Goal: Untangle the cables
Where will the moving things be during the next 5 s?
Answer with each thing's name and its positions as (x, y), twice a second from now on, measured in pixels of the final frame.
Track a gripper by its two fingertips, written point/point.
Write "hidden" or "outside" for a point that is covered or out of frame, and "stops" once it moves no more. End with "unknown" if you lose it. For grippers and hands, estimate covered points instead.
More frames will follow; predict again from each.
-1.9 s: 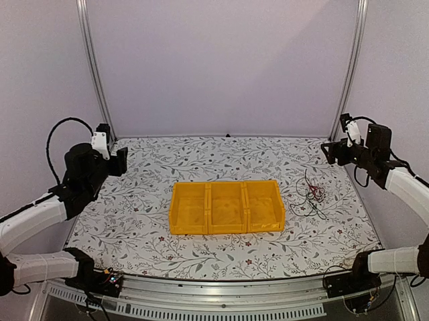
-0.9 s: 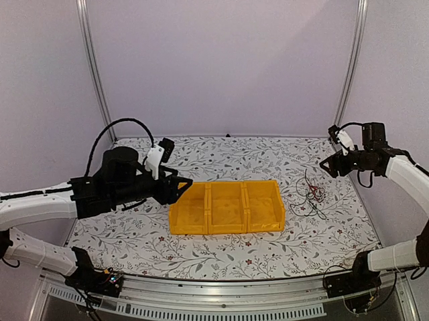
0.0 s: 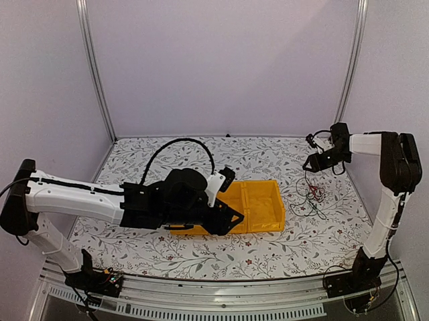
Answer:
thick red cable: (314, 190) (314, 190) (318, 170) (322, 169) (328, 157) (352, 135) (340, 134) (330, 160) (312, 178) (304, 181) (305, 178)
thin red cable: (316, 193) (316, 193) (316, 179) (317, 192) (316, 197) (316, 202) stops
dark green cable: (309, 206) (309, 206) (312, 189) (316, 196) (315, 198) (315, 204) stops
robot's left gripper: (227, 208)/(243, 219) (231, 205)/(247, 216) (271, 174)/(292, 183) (305, 159)/(325, 169) (306, 170)/(320, 177) (307, 173)/(319, 180) (297, 147)/(315, 156) (288, 147)/(304, 159) (288, 157)/(300, 172) (300, 154)/(310, 164) (305, 154)/(307, 156)
robot's right gripper: (304, 168)/(312, 165) (305, 168)/(305, 168) (317, 136)/(318, 136) (324, 132)/(325, 132) (333, 105)/(333, 104) (356, 59)/(356, 58) (344, 80)/(344, 79) (334, 105)/(334, 105) (313, 120)/(313, 120) (307, 119)/(307, 119) (307, 119)/(307, 119)

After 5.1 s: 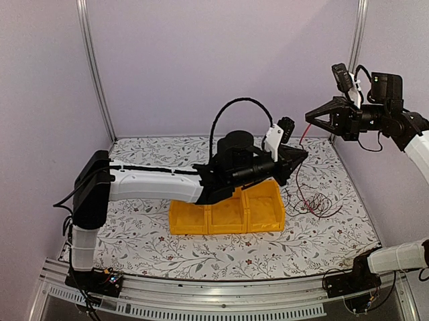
thick red cable: (306, 177) (262, 181) (189, 194) (181, 188) (185, 181) (184, 183) (185, 194) (179, 178) (191, 203) (192, 210) (191, 214)
robot's left gripper: (305, 154)/(306, 155) (257, 160)/(258, 161) (180, 182)/(180, 182) (171, 183)/(171, 183) (179, 159)/(179, 159) (174, 171)/(174, 171) (172, 186)/(173, 186) (169, 163)/(169, 163) (187, 195)/(188, 195) (188, 205)/(188, 205) (182, 216)/(182, 216)
robot's right gripper: (307, 118)/(307, 118) (297, 140)/(301, 135) (307, 176)/(315, 169) (319, 181)/(328, 175) (324, 179)/(334, 172) (325, 177)/(335, 170) (325, 177)/(335, 170) (324, 178)/(334, 171) (322, 181)/(331, 174) stops

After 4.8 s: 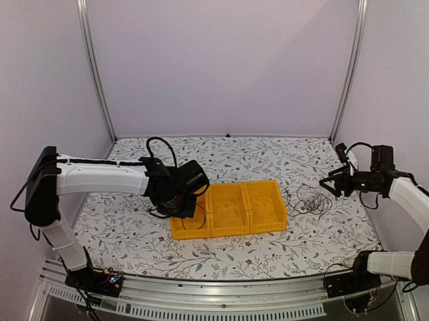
robot's left gripper: (183, 213)/(183, 213) (179, 215)/(189, 217) (170, 192)/(188, 195) (181, 177)/(191, 179) (186, 183)/(192, 184) (189, 184)/(189, 184) (188, 178)/(188, 178) (191, 196)/(193, 197) (177, 181)/(190, 183) (169, 210)/(179, 212) (214, 205)/(225, 210)

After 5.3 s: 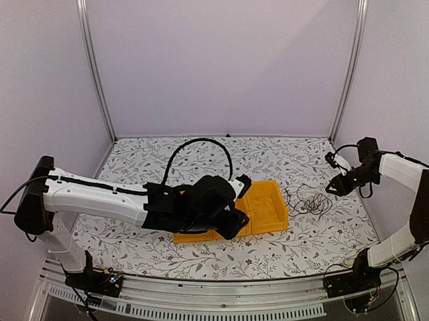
thin red cable: (316, 203) (317, 203) (317, 202) (325, 180) (333, 155) (331, 158) (332, 133) (337, 111) (344, 101) (342, 107) (332, 123)
dark green cable: (315, 205) (316, 206) (316, 205) (321, 191) (324, 181) (322, 190) (306, 208) (297, 219) (297, 219) hidden (297, 220)
robot's left gripper: (237, 215)/(248, 221) (240, 213)/(251, 220) (247, 212)/(258, 219) (267, 197)/(279, 204) (306, 170)/(321, 180) (312, 157)/(329, 159) (306, 167)/(319, 166) (309, 170)/(323, 171) (311, 176)/(329, 183) (315, 205)/(328, 227) (260, 153)/(286, 175)
robot's right gripper: (327, 190)/(333, 186) (329, 197)/(333, 194) (327, 198)/(328, 197) (338, 170)/(338, 170) (348, 137)/(348, 137) (343, 151)/(343, 151) (358, 108)/(358, 108) (370, 74)/(371, 74) (363, 92)/(363, 92) (360, 97)/(360, 97) (348, 114)/(348, 114)

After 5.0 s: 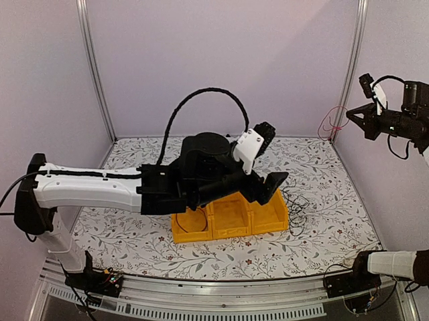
thin red cable: (332, 123) (280, 144) (208, 176) (190, 203) (191, 211) stops
robot's left gripper: (260, 153)/(286, 175) (163, 167)/(193, 174) (99, 164)/(127, 159) (93, 167)/(119, 163) (113, 169)/(134, 170) (163, 175)/(179, 181) (222, 177)/(239, 187) (243, 182)/(261, 194) (247, 183)/(264, 196) (251, 184)/(268, 197) (260, 182)/(279, 193)
robot's right gripper: (348, 114)/(348, 114) (289, 134)/(290, 134) (216, 159)/(216, 159) (195, 189)/(195, 188) (211, 192)/(213, 184) (282, 172)/(286, 168) (292, 176)/(297, 173) (289, 182)/(293, 180) (292, 176)/(298, 173) (291, 183)/(295, 180) (294, 175)/(295, 175)

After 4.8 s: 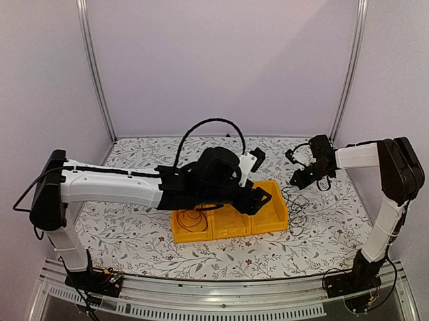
thin black cable: (295, 204) (299, 188) (306, 179) (333, 152) (355, 135) (374, 128) (380, 144) (334, 172) (323, 167) (319, 163) (320, 161)
robot's left gripper: (253, 186)/(270, 198) (271, 181)/(290, 191) (297, 184)/(315, 193) (308, 186)/(320, 192) (311, 191)/(322, 196) (313, 193)/(323, 199) (310, 202)/(317, 207) (306, 193)/(318, 200) (295, 189)/(310, 200) (276, 200)/(291, 213) (297, 171)/(308, 181)
robot's right gripper: (292, 182)/(292, 182) (306, 148)/(306, 148) (320, 137)/(321, 136) (365, 64)/(365, 63) outside outside (421, 10)/(421, 10) (350, 105)/(350, 105) (348, 97)/(348, 97) (348, 78)/(348, 78) (346, 78)/(346, 78)

